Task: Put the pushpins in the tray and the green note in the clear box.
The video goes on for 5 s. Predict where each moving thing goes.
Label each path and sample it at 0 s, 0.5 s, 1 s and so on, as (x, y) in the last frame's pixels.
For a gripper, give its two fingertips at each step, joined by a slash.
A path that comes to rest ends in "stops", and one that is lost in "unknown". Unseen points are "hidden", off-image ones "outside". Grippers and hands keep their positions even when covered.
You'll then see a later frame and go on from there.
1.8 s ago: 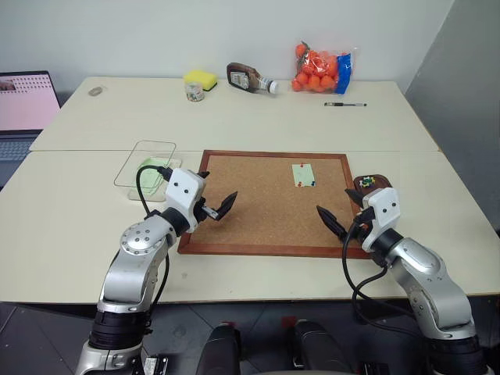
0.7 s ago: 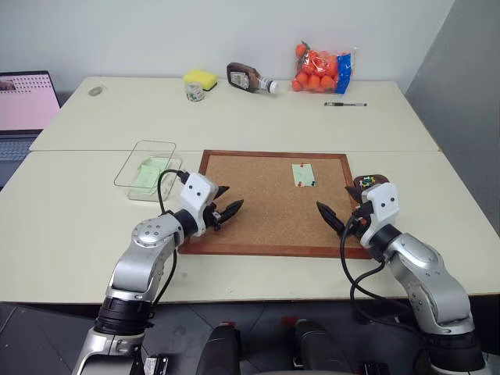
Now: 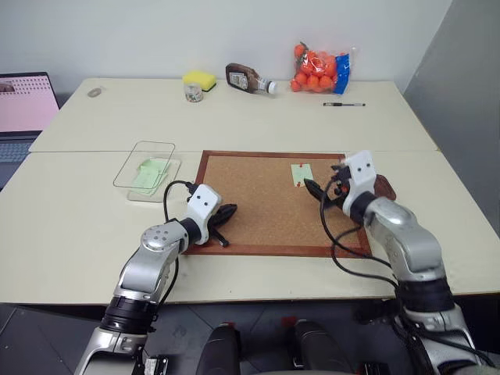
red pushpin: (302, 165) hidden hidden hidden hidden hidden hidden hidden (383, 192) stops
right gripper: (304, 179)/(331, 166) (291, 162)/(312, 157) (298, 164)/(308, 161) (302, 162)/(305, 162) (302, 150)/(305, 149) (327, 141)/(330, 140) (362, 162)/(366, 161) (367, 178)/(376, 174) (353, 179)/(373, 170) (313, 176)/(330, 171) (306, 180)/(318, 176)

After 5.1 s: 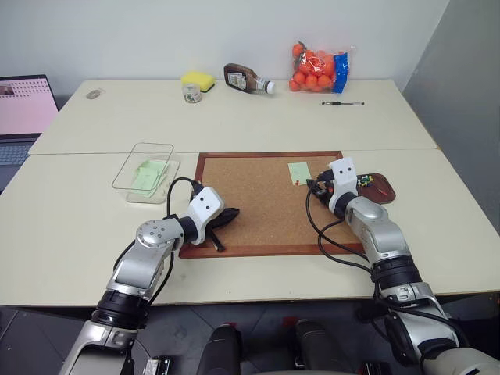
right gripper: (306, 180)/(317, 177) (309, 179)/(312, 177) (315, 171)/(318, 170) (327, 164)/(330, 163) (383, 184)/(385, 182) (376, 185)/(384, 180) (337, 184)/(350, 179) (299, 184)/(315, 177) (294, 184)/(303, 180) (297, 182)/(300, 180) (298, 164)/(301, 162)

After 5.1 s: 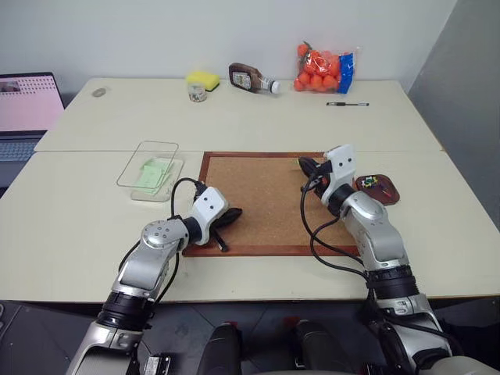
green paper note: (308, 165) (297, 174) (288, 176) (278, 179) (278, 180) (281, 195) (273, 187) (268, 180) (269, 178) (269, 179) (241, 153)
left gripper: (241, 209)/(243, 210) (248, 181)/(259, 198) (261, 176)/(270, 194) (269, 174)/(278, 189) (277, 184)/(279, 186) (276, 199)/(277, 201) (268, 192)/(270, 194) (264, 185)/(266, 187) (264, 184)/(266, 185) (265, 184)/(266, 186) (241, 159)/(243, 161)
right gripper: (298, 159)/(301, 158) (287, 170)/(289, 167) (279, 171)/(281, 168) (273, 172)/(274, 170) (271, 173)/(273, 170) (279, 164)/(280, 162) (348, 165)/(350, 162) (377, 187)/(380, 186) (373, 190)/(383, 184) (362, 191)/(383, 180) (357, 180)/(380, 168)

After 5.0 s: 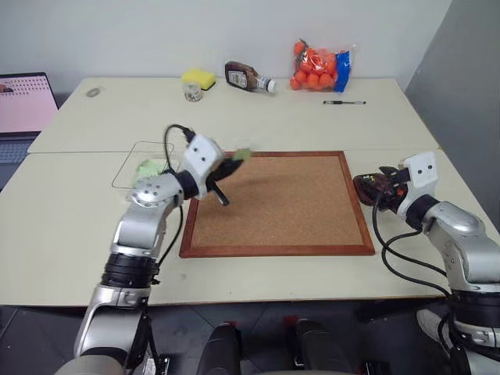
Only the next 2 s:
green paper note: (241, 153) (159, 141) (158, 152) (156, 163) (158, 170)
left gripper: (241, 159)/(243, 161) (155, 152)/(159, 152) (146, 148)/(163, 148) (137, 144)/(167, 143) (141, 142)/(179, 141)
right gripper: (357, 180)/(380, 168) (255, 192)/(266, 165) (247, 189)/(259, 161) (239, 185)/(252, 158) (245, 178)/(260, 152)

